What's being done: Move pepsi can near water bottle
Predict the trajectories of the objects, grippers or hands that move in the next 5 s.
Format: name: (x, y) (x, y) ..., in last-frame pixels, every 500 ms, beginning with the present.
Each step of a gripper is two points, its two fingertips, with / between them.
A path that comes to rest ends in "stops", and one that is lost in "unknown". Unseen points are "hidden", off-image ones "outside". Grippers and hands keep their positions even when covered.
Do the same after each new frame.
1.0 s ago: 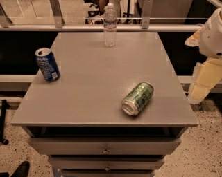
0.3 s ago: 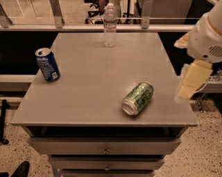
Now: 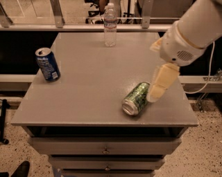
blue pepsi can: (48, 65) (48, 65) (48, 65) (48, 65) (48, 65) (48, 65) (48, 65) (52, 63) (62, 58) (64, 57) (68, 55)
robot gripper with yellow fingers: (151, 100)/(151, 48) (125, 99)/(128, 51) (121, 97)/(126, 50) (94, 93)/(100, 48) (66, 90)/(74, 47) (44, 84)/(58, 47) (35, 81)/(51, 49) (36, 74)/(48, 54) (47, 64)/(55, 54) (48, 63)/(57, 53) (53, 60)/(61, 50)

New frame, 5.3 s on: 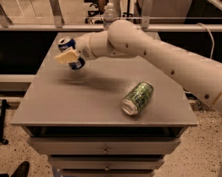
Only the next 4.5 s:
blue pepsi can: (71, 53) (94, 40) (109, 33) (117, 31) (120, 32) (123, 33) (123, 35) (123, 36) (123, 38) (123, 38)
robot gripper with yellow fingers: (55, 58)/(65, 49) (78, 43)/(87, 33) (94, 34)/(102, 25) (103, 31)/(110, 23) (107, 32)/(113, 25) (110, 33)/(116, 26) (111, 34)/(116, 28) (111, 35)/(116, 29) (106, 41)/(116, 26) (109, 42)/(119, 26)

